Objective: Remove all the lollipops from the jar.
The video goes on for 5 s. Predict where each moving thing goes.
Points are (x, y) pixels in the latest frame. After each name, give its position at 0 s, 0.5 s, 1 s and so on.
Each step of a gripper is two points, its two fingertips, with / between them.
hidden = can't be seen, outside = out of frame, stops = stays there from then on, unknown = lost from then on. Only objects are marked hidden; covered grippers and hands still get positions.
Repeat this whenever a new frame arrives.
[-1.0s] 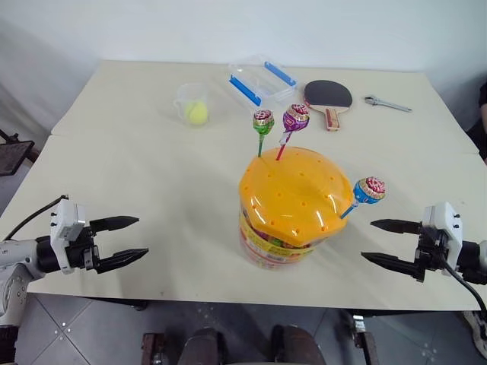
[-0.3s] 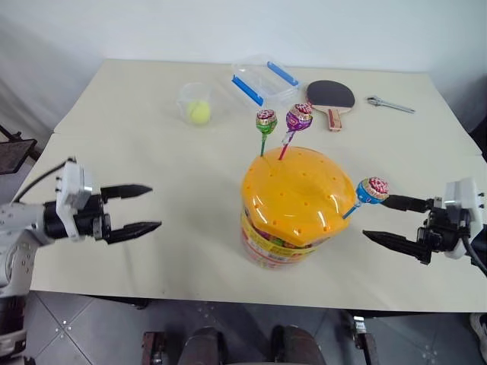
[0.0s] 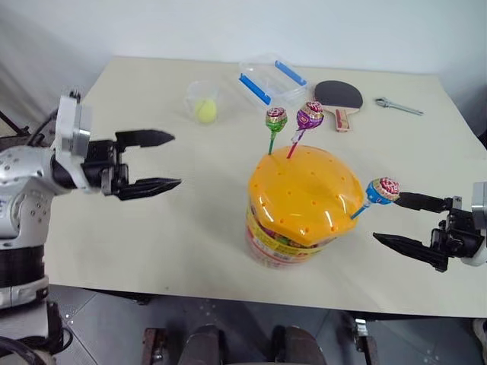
green lollipop: (275, 127) (275, 126) (278, 125) (250, 110) (215, 91) (171, 121) (153, 158) (134, 195) hidden hidden hidden
purple lollipop: (306, 125) (306, 124) (310, 123) (309, 123) (307, 122) (306, 122) (309, 121) (312, 121) (310, 121) (314, 121) (334, 56)
left gripper: (175, 138)/(182, 181) (248, 114)/(241, 160) (283, 109)/(282, 141) (255, 99)/(255, 121) (219, 86)/(221, 97) (189, 104)/(194, 112) (205, 97)/(215, 116) (221, 90)/(237, 120) (267, 97)/(272, 134) (305, 118)/(303, 147) (325, 71)/(327, 83)
right gripper: (387, 197)/(373, 234) (396, 193)/(385, 244) (398, 179)/(382, 232) (401, 172)/(384, 224) (404, 164)/(386, 216) (402, 166)/(387, 217) (399, 167)/(384, 217) (396, 169)/(382, 217) (401, 169)/(386, 216) (408, 168)/(389, 217) (412, 163)/(390, 211)

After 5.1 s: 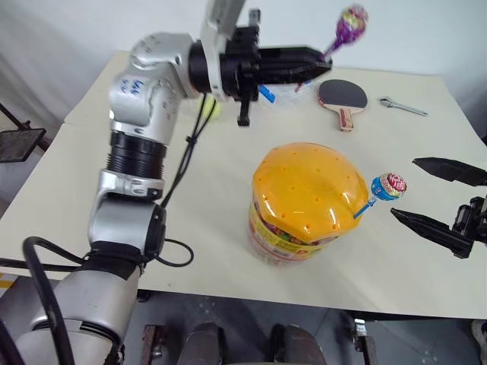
purple lollipop: (339, 40) (199, 150) (179, 190) stops
blue lollipop: (384, 192) (385, 195) (384, 195) (382, 194) (379, 192) (400, 168) (454, 109) (441, 177) (424, 210) (414, 214) (409, 216)
left gripper: (329, 59)/(332, 67) (194, 154)/(197, 158) (178, 194)/(181, 198) (178, 153)/(189, 183) (200, 130)/(198, 175) (198, 138)/(193, 186) (194, 136)/(187, 186) (184, 138)/(178, 188) (180, 145)/(178, 190) (182, 153)/(186, 191) (178, 162)/(187, 191)
right gripper: (412, 161)/(390, 210) (406, 160)/(387, 208) (401, 160)/(384, 208) (403, 177)/(386, 226) (377, 189)/(362, 235) (369, 161)/(360, 190) (417, 115)/(414, 122) (427, 182)/(424, 185) (410, 206)/(405, 218) (390, 199)/(379, 226) (371, 214)/(362, 249)

